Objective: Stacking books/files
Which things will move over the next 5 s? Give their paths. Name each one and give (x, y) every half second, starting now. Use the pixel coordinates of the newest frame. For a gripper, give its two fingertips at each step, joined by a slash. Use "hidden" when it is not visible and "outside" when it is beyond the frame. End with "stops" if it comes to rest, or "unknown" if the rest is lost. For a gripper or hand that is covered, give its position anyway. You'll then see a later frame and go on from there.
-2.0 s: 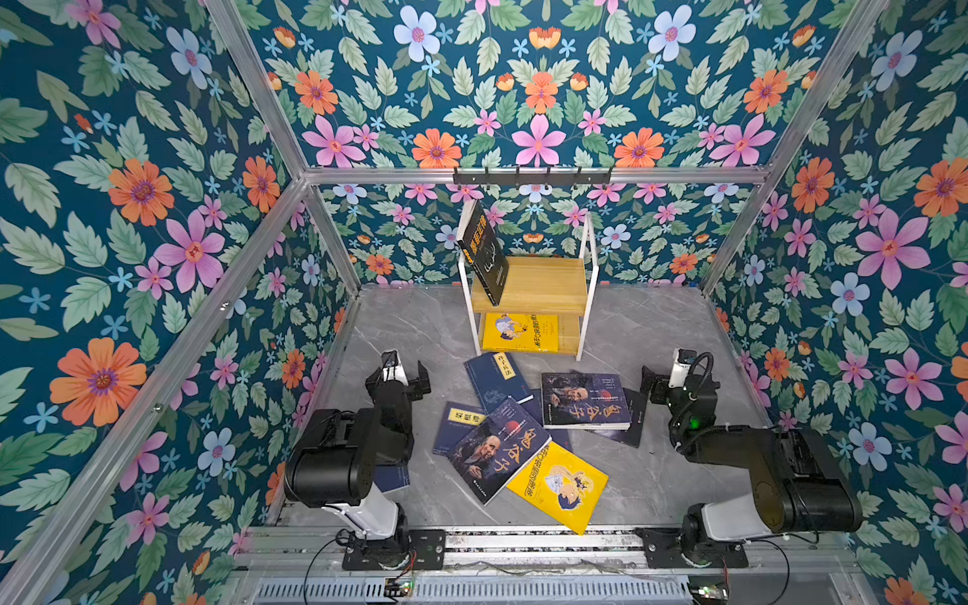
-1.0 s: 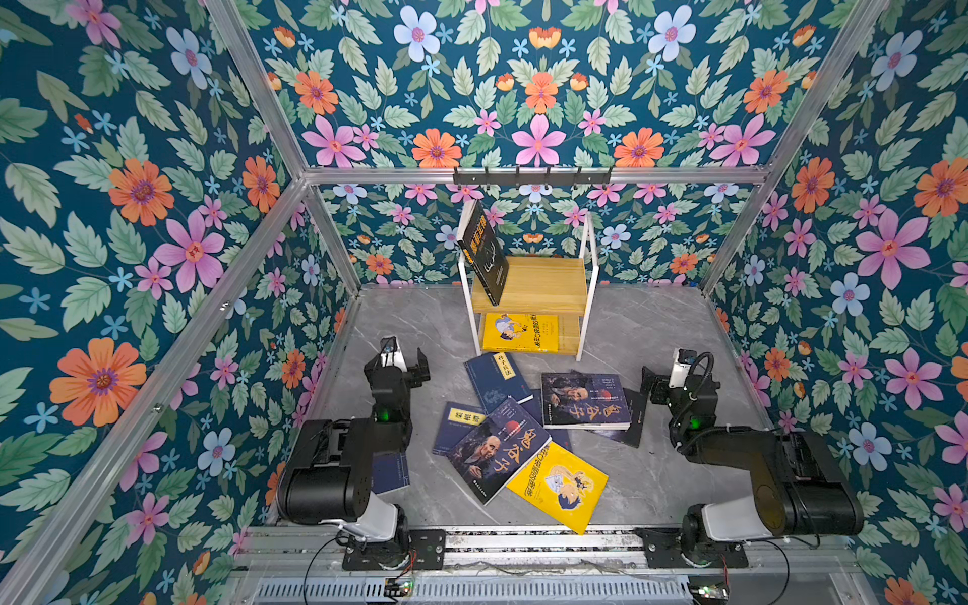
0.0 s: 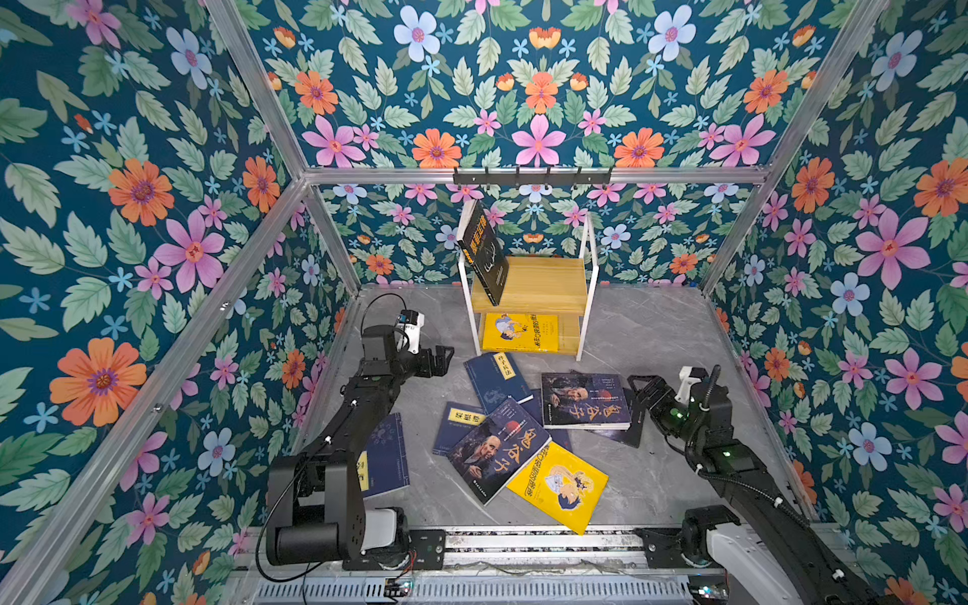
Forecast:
robot's left gripper: (420, 347)/(452, 350) (425, 347)/(455, 349) (467, 352)/(492, 358) (522, 364)/(545, 373) (529, 379)/(549, 384) (539, 387)/(550, 389) (543, 388)/(550, 389) (545, 389)/(551, 390) stops
robot's right gripper: (628, 379)/(644, 401) (600, 403)/(608, 431) (577, 406)/(584, 433) (565, 400)/(564, 417) (574, 405)/(572, 423) (582, 405)/(578, 422) (646, 384)/(648, 408) (619, 381)/(629, 404) (616, 403)/(628, 426) (615, 398)/(625, 417) (615, 398)/(624, 415)

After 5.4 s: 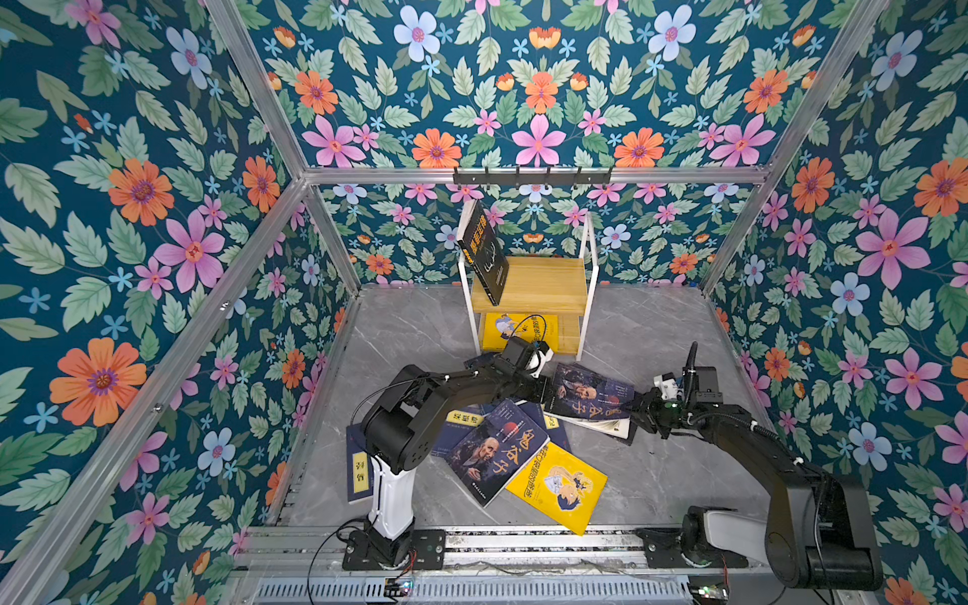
purple book with portrait cover: (590, 399) (590, 399) (612, 390) (595, 379) (594, 378) (600, 387) (613, 395) (591, 358) (557, 323) (545, 311) (544, 310)
robot's left gripper: (550, 394)/(554, 395) (544, 394)/(555, 397) (541, 349)/(564, 372) (555, 336)/(567, 373) (574, 351)/(573, 386) (583, 354)/(579, 381) (590, 384)/(590, 385) (561, 346)/(562, 350) (522, 319)/(525, 322) stops
robot's right gripper: (619, 407)/(623, 413) (624, 405)/(624, 405) (633, 373)/(633, 373) (628, 372)/(628, 371) (621, 376)/(621, 375) (618, 381)/(618, 381) (620, 385)/(620, 384) (624, 401)/(633, 376) (619, 355)/(641, 349) (569, 313)/(591, 325) (550, 295)/(570, 312)

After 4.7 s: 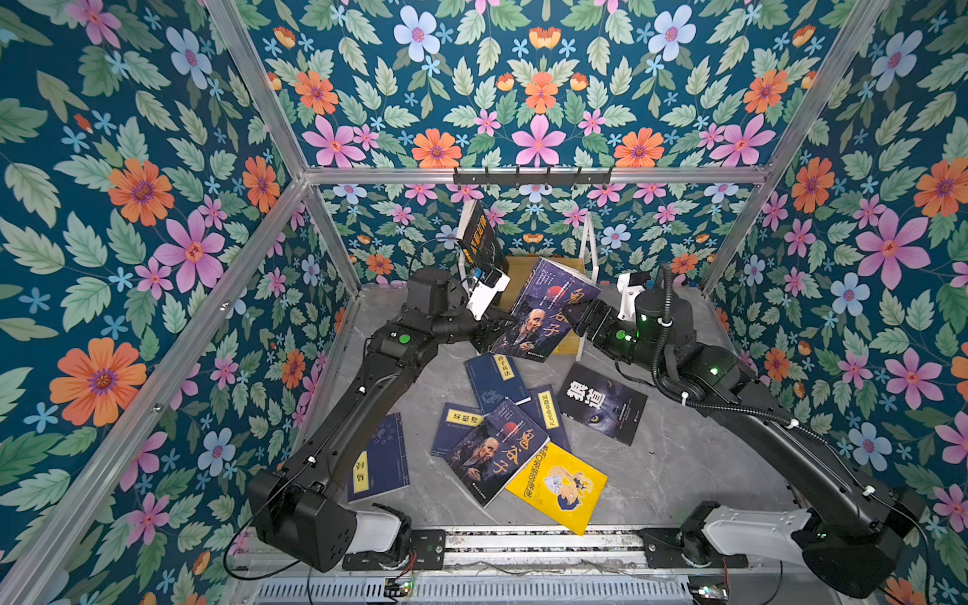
purple book with portrait cover: (544, 310) (544, 310) (537, 311) (529, 313) (541, 325) (543, 339) (531, 343) (531, 337) (529, 342) stops
robot's left gripper: (515, 316)/(518, 320) (516, 319)/(519, 322) (524, 322)/(526, 325) (526, 330)/(529, 334) (503, 300)/(516, 325) (473, 274)/(496, 304) (480, 299)/(498, 328) (474, 297)/(488, 334) (481, 307)/(489, 346) (471, 295)/(483, 337) (489, 315)/(496, 354)
robot's right gripper: (563, 308)/(584, 324) (540, 290)/(561, 308) (525, 289)/(543, 303) (537, 302)/(540, 304) (560, 318)/(563, 319) (568, 344)/(571, 343) (560, 345)/(561, 341) (566, 337)/(567, 334) (565, 340)/(565, 337) (568, 339)/(569, 335) (558, 340)/(559, 337)

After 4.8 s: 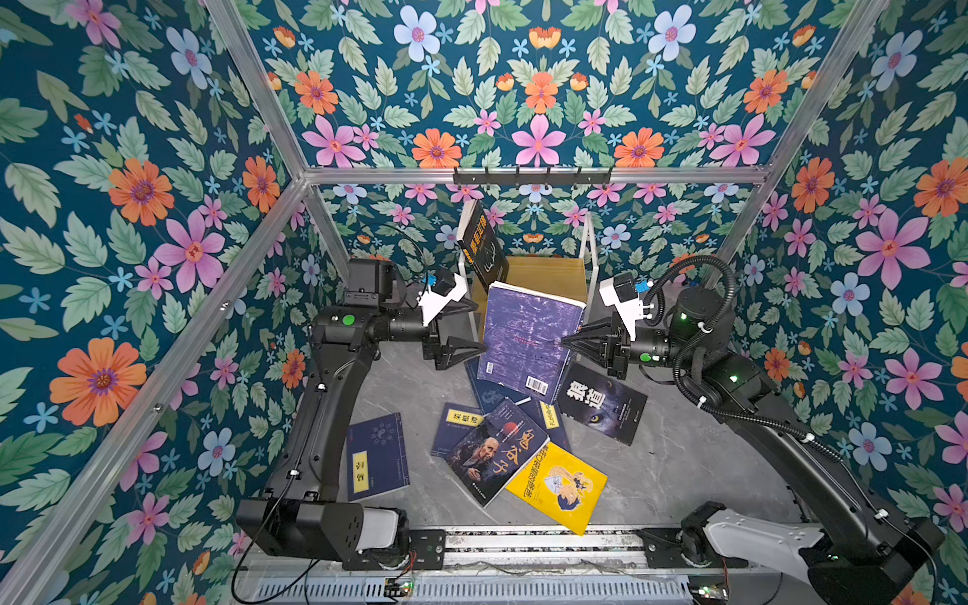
purple book with portrait cover: (529, 342) (522, 348) (522, 336) (532, 310) (557, 243) (553, 222) (533, 243) (517, 250) (504, 250) (494, 251) (494, 252)
robot's left gripper: (479, 307)/(488, 347) (498, 325)/(500, 351) (497, 334)/(498, 338) (453, 304)/(473, 333) (396, 336)/(434, 349) (378, 342)/(418, 345) stops
robot's right gripper: (562, 338)/(563, 335) (556, 345)/(555, 342) (547, 334)/(552, 317) (558, 312)/(560, 310) (581, 242)/(585, 242) (554, 221)/(558, 221) (535, 242)/(539, 242) (518, 247)/(522, 247) (500, 254)/(509, 253) (483, 264)/(502, 260) (519, 264)/(525, 263)

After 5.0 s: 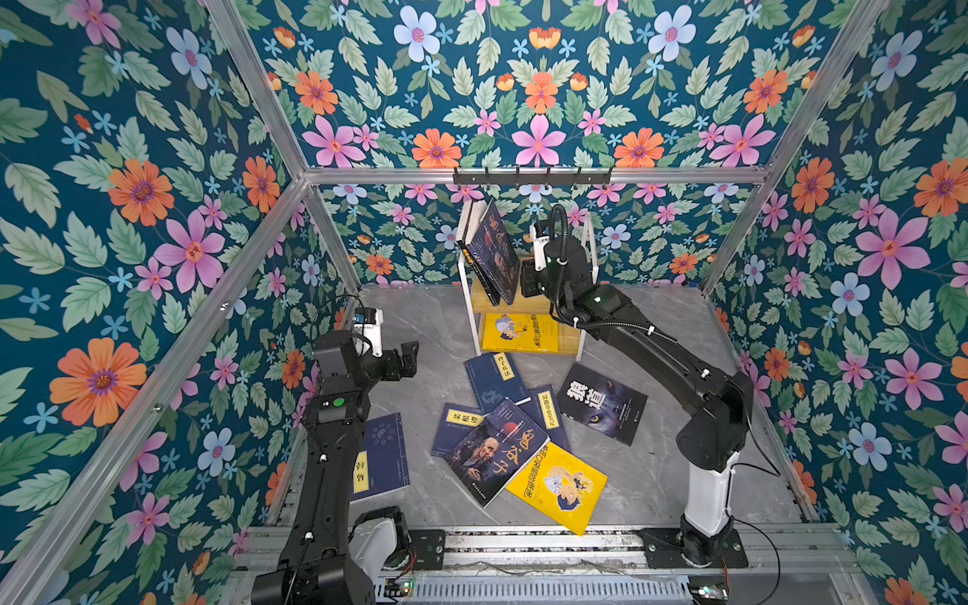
robot's left gripper: (377, 343)/(416, 344) (377, 343)/(417, 343) (378, 342)/(417, 343) (379, 343)/(418, 344) (404, 346)/(437, 351) (449, 369)/(474, 382) (467, 393)/(489, 404) (476, 410)/(495, 415) (482, 413)/(497, 416) (487, 417)/(495, 418) (483, 405)/(495, 408)
robot's right gripper: (523, 263)/(528, 262) (525, 264)/(526, 264) (509, 274)/(509, 274) (510, 273)/(510, 273) (534, 277)/(542, 275) (552, 366)/(573, 364) (542, 418)/(560, 422) (534, 433)/(552, 442) (535, 442)/(550, 452) (523, 431)/(533, 439) (522, 425)/(523, 425)

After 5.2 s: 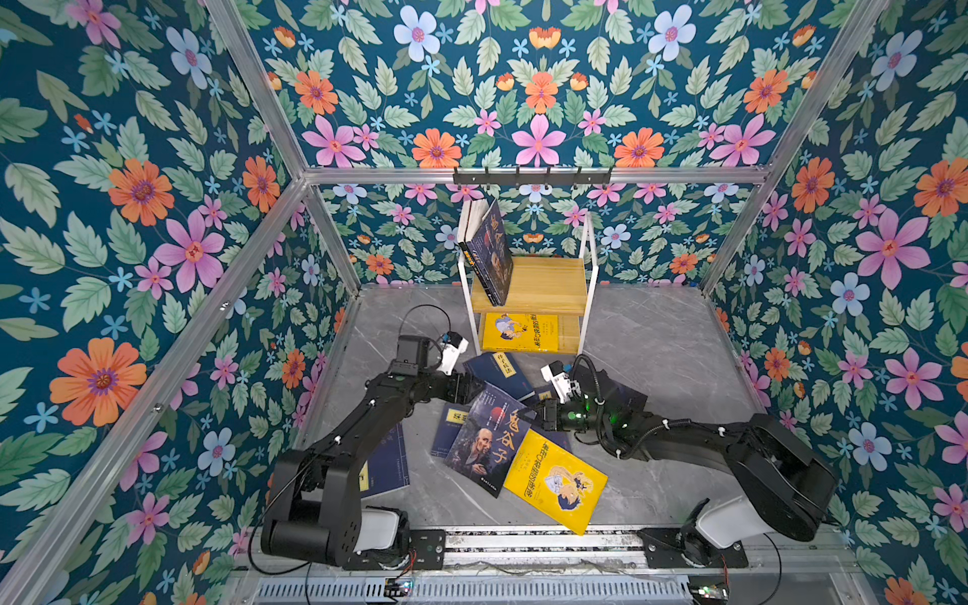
purple book with portrait cover: (490, 439) (495, 403) (497, 396) (494, 387) (479, 351) (463, 320) (458, 306) (453, 310) (482, 310) (523, 263) (528, 239)
robot's left gripper: (466, 380)/(486, 386) (446, 315)/(473, 346) (462, 322)/(474, 367) (486, 351)/(489, 370) (468, 337)/(471, 342) (437, 314)/(442, 315) (428, 307)/(432, 305) (425, 307)/(429, 305) (392, 315)/(424, 313) (387, 344)/(424, 347) (390, 348)/(427, 351)
robot's right gripper: (519, 414)/(520, 415) (519, 385)/(521, 383) (520, 372)/(520, 368) (520, 367)/(520, 363) (517, 362)/(530, 334) (464, 356)/(487, 329) (447, 347)/(472, 324) (454, 328)/(456, 326) (496, 329)/(500, 326) (539, 280)/(544, 278) (531, 254)/(536, 253)

